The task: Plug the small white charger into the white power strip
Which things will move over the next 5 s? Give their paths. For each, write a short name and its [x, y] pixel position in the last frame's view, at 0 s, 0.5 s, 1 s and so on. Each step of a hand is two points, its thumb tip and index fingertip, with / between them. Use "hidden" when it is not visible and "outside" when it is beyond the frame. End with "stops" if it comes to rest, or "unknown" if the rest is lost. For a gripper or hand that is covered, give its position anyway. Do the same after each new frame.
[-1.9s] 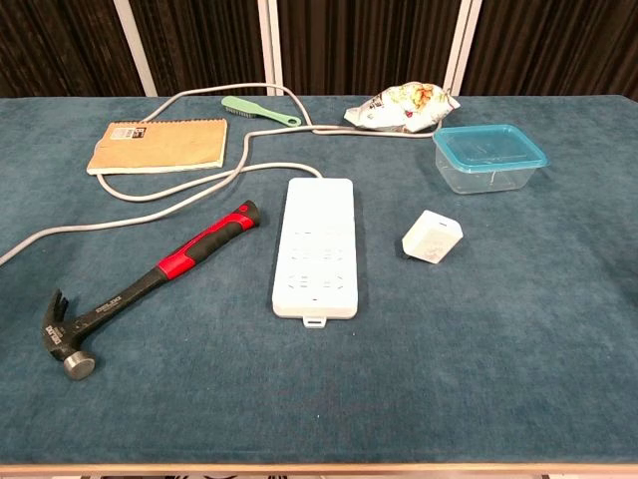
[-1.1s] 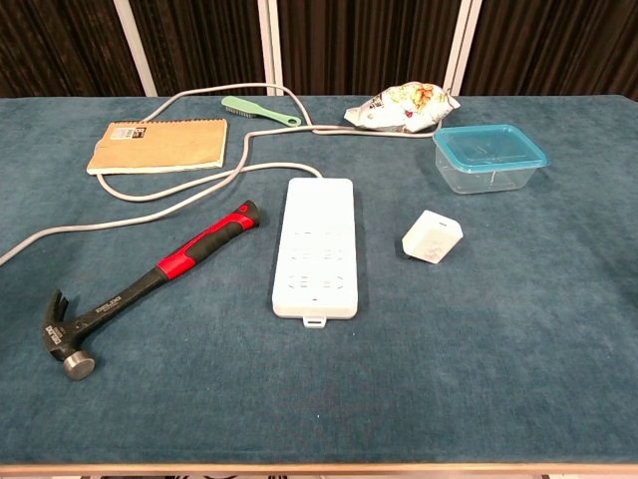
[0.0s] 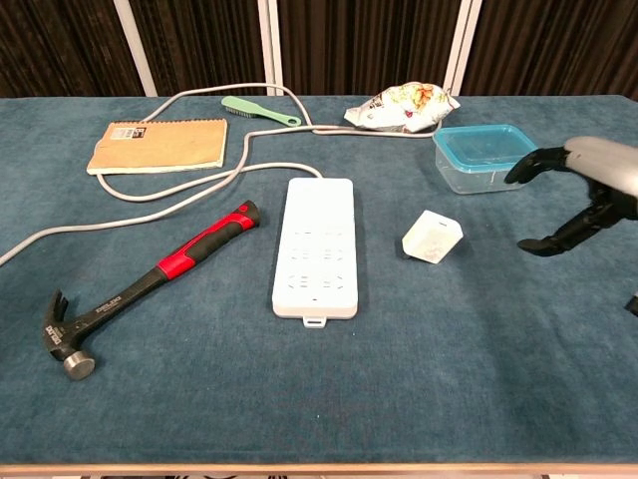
small white charger: [433, 237] [433, 237] [433, 238] [428, 236] [414, 213] [399, 190] [368, 187] [358, 194] hidden hidden hidden
five-fingered robot hand: [519, 244]/[506, 181] [482, 252]/[475, 205] [455, 257]/[453, 216] [434, 254]/[437, 218] [418, 225]/[420, 193] [405, 201]/[403, 169] [375, 198]/[375, 167] [365, 205]/[365, 175] [353, 209]/[353, 180] [343, 212]/[345, 184] [341, 216]/[343, 188]

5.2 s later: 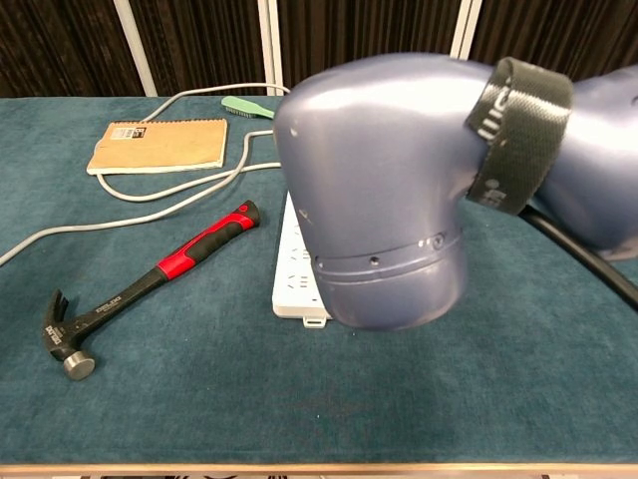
white power strip: [316, 249] [314, 250] [304, 251] stops
five-fingered robot hand: [341, 218]/[343, 190] [338, 223]/[341, 195] [332, 224]/[339, 196] [321, 209]/[337, 180] [310, 176]/[325, 143] [289, 47]/[296, 72] [294, 83]/[298, 108] [289, 108]/[295, 132] [296, 106]/[300, 130] [303, 109]/[306, 132] [294, 119]/[298, 141]

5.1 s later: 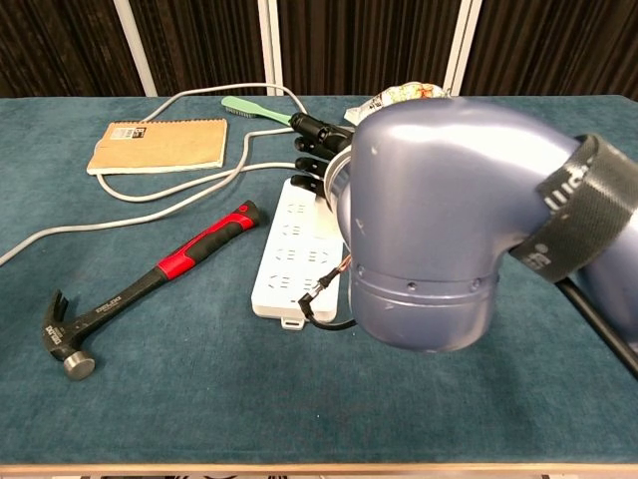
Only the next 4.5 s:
five-fingered robot hand: [292, 121]/[296, 143] [291, 120]/[295, 143] [292, 120]/[296, 143] [294, 122]/[298, 145] [291, 127]/[295, 149] [284, 132]/[287, 153] [274, 118]/[279, 140] [289, 72]/[289, 95] [375, 41]/[366, 44] [518, 111]/[524, 23]

